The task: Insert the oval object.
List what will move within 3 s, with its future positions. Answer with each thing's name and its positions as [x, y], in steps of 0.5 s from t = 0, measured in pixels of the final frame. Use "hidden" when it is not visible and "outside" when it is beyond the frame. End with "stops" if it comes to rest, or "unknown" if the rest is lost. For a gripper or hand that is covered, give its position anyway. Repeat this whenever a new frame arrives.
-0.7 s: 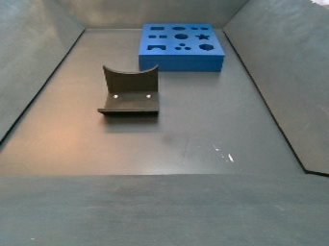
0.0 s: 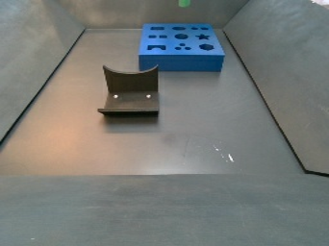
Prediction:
green oval peg: [184, 3] [184, 5] [184, 8] [185, 11] [181, 13] [180, 14] [183, 15]

